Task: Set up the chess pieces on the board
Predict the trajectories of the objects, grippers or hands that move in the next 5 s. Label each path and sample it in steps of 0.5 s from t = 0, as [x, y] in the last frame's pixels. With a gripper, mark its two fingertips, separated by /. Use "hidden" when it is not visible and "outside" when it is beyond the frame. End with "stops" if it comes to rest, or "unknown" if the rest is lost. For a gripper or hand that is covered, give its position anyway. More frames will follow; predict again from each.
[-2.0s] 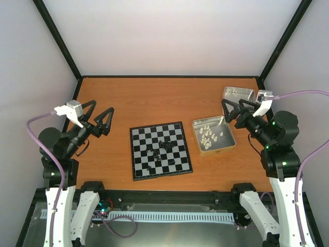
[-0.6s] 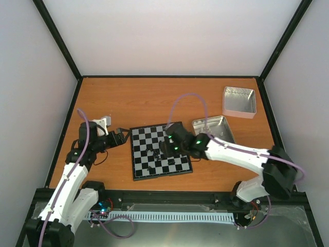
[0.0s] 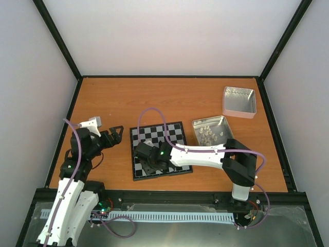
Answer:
black chess piece: hidden hidden hidden hidden hidden [156, 125] [155, 124] [153, 123] [151, 122] [149, 122] [141, 123]
left gripper: [114, 128]/[123, 127] [100, 129]/[116, 124] [94, 130]/[112, 124] [94, 130]/[111, 124] [99, 129]/[116, 125] [122, 124]/[133, 127] [134, 123]/[141, 125] [143, 122]/[146, 125] [149, 121]/[150, 124] [149, 121]/[150, 123] [141, 122]/[142, 124]
right gripper: [147, 171]/[148, 166] [148, 169]/[150, 165] [148, 170]/[150, 166] [148, 169]/[150, 167] [146, 166]/[148, 164] [155, 128]/[156, 125] [154, 125]/[155, 122] [152, 124]/[153, 121] [150, 123]/[151, 121] [151, 122]/[153, 119] [158, 120]/[165, 116]

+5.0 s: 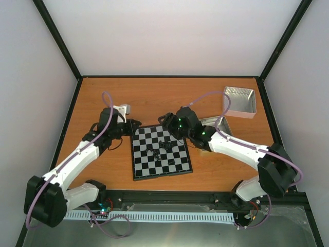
black chess piece: [140, 123] hidden hidden hidden hidden hidden [135, 132] stops
left gripper: [140, 122]/[141, 125] [137, 130]/[138, 134] [137, 130]/[138, 135] [137, 130]/[137, 135] [137, 129]/[137, 135] [138, 126]/[138, 134] [136, 123]/[137, 127] [125, 122]/[134, 124] [121, 123]/[131, 125] stops
right gripper: [158, 120]/[166, 115] [168, 137]/[170, 130] [169, 140]/[170, 132] [169, 141]/[170, 133] [170, 141]/[171, 133] [170, 144]/[171, 136] [171, 160]/[170, 153] [170, 162]/[171, 157] [169, 164]/[172, 160] stops

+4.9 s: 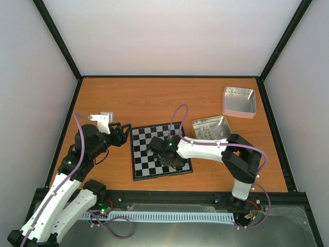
black chess piece: hidden hidden [163, 139] [157, 138] [155, 141] [155, 140] [154, 138] [145, 137] [145, 133] [146, 130] [147, 129]
left gripper: [120, 123]/[131, 125] [137, 133]/[140, 135] [146, 144]/[151, 147] [151, 140]/[153, 143] [155, 140]/[155, 143] [155, 139]/[155, 142] [154, 137]/[154, 139] [145, 135]/[144, 138] [146, 132]/[144, 134] [148, 128]/[145, 130] [149, 127]/[145, 128]
right gripper: [170, 164]/[172, 162] [165, 160]/[166, 157] [162, 141]/[164, 138] [156, 139]/[157, 136] [156, 142]/[157, 139] [156, 143]/[157, 139] [159, 143]/[162, 133] [167, 141]/[172, 132] [179, 144]/[182, 135] [179, 146]/[182, 136] [179, 147]/[182, 137]

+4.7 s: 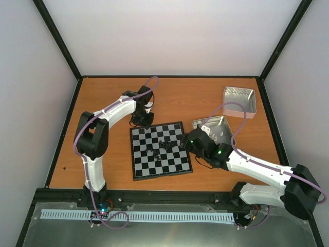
left gripper: [149, 127]/[145, 128] [149, 128]/[145, 129] [150, 117]/[147, 122] [146, 117]/[144, 125] [133, 128]/[134, 131] [124, 129]/[130, 128] [122, 129]/[130, 128] [116, 127]/[126, 128] [112, 126]/[125, 128] stops
right gripper: [179, 147]/[182, 137] [179, 147]/[182, 137] [179, 148]/[181, 139] [173, 148]/[174, 140] [165, 148]/[167, 143] [166, 149]/[169, 146] [165, 146]/[168, 144] [159, 135]/[162, 133] [156, 130]/[159, 128] [156, 130]/[159, 128] [158, 129]/[161, 127]

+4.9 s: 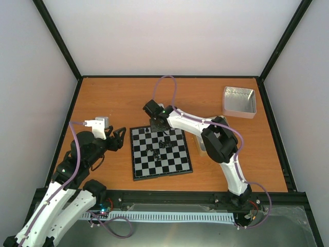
right gripper: [158, 129]/[161, 127] [161, 128]/[165, 126] [169, 137]/[173, 134] [177, 148]/[180, 144] [171, 146]/[175, 142] [167, 144]/[170, 141] [166, 145]/[169, 142] [166, 142]/[169, 140] [168, 136]/[170, 134] [171, 134]/[173, 132] [172, 133]/[174, 131]

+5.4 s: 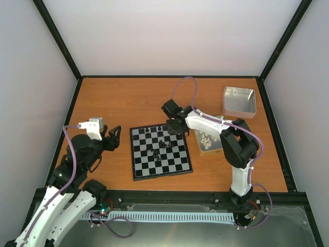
right gripper: [171, 132]/[173, 130] [171, 133]/[174, 131] [165, 128]/[167, 126] [163, 128]/[167, 126] [164, 134]/[168, 131] [168, 144]/[171, 141] [168, 148]/[171, 144] [166, 146]/[169, 143] [164, 144]/[167, 141] [156, 142]/[158, 140] [144, 141]/[147, 139]

